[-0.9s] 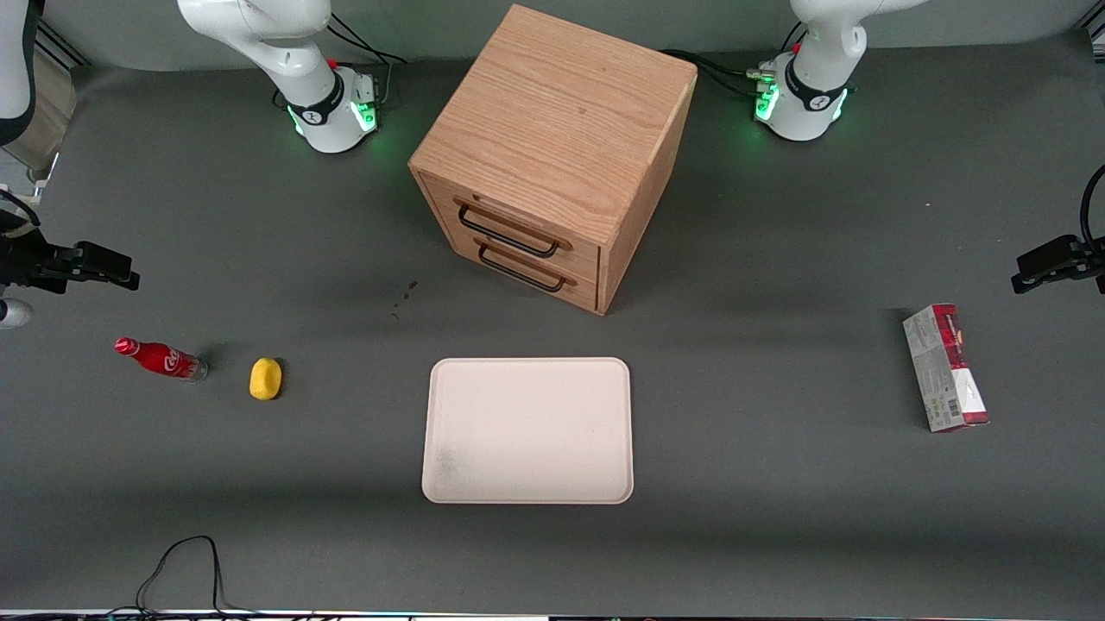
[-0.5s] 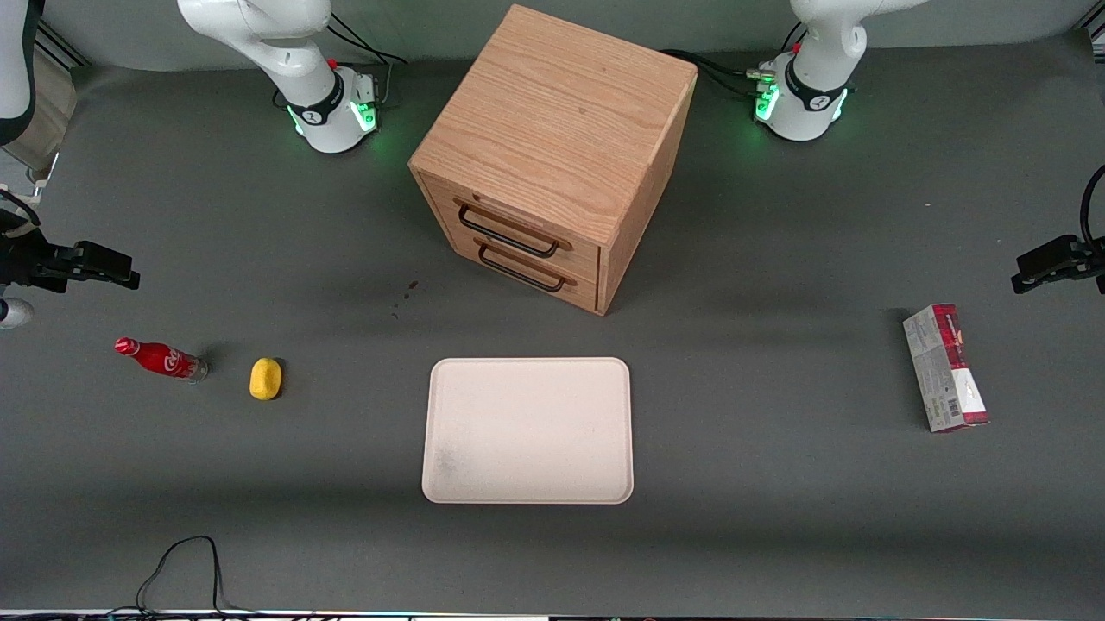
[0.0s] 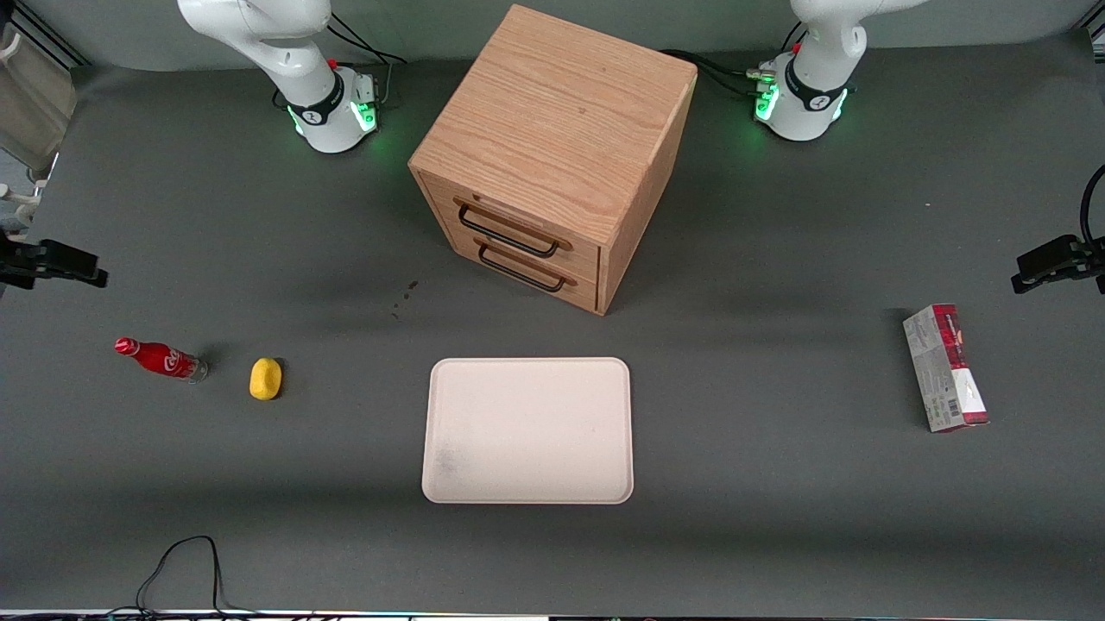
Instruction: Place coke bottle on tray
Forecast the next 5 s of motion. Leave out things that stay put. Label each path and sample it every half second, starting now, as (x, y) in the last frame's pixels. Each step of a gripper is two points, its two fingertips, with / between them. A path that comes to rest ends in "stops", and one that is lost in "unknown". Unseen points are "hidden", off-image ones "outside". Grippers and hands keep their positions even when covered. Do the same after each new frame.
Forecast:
red coke bottle: (168, 361) (168, 361) (168, 361) (168, 361) (168, 361) (168, 361) (168, 361) (168, 361) (129, 340) (83, 315) (41, 293)
gripper: (36, 282)/(102, 281) outside/(12, 267) outside/(38, 285) (51, 320)/(105, 314) (90, 344)/(141, 338) (110, 352)/(159, 347) (116, 356)/(161, 351) (131, 355)/(148, 353) (111, 352)/(128, 349) (6, 320)/(28, 315) outside

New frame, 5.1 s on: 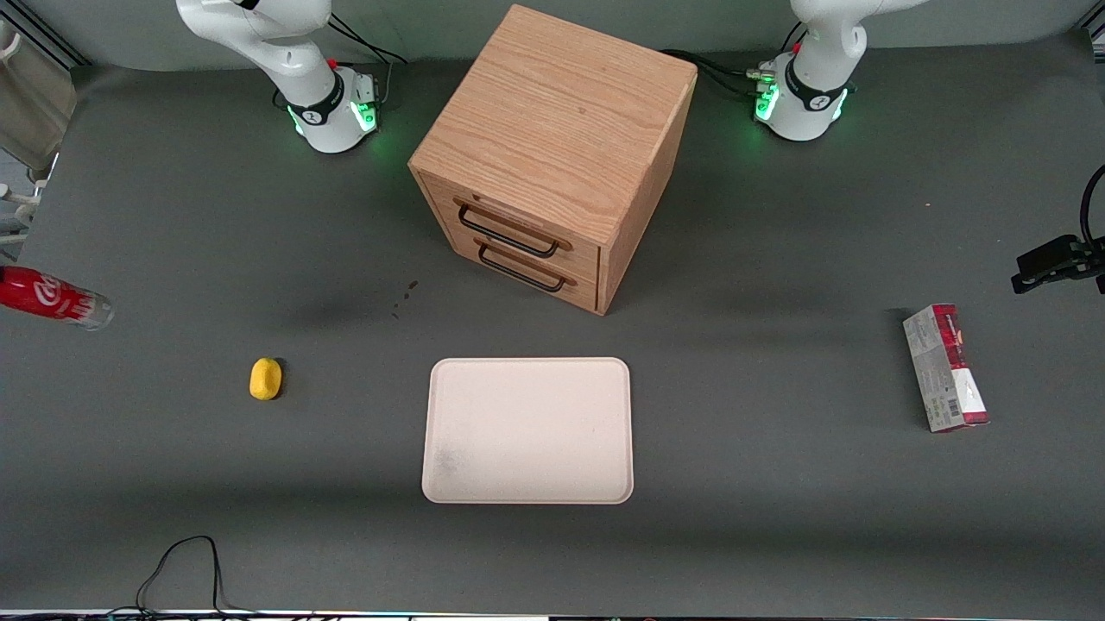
red coke bottle: (50, 297) (205, 331) (345, 345) (381, 384) (417, 424) (442, 452) stops
gripper: outside/(0, 277) (173, 326)/(197, 316) (321, 331)/(343, 323) (365, 374)/(387, 366) (403, 429)/(422, 422) (420, 448)/(438, 441) (411, 456)/(450, 442) (362, 411)/(420, 390) (262, 331)/(331, 314) (151, 309)/(220, 303) (107, 289)/(172, 288)

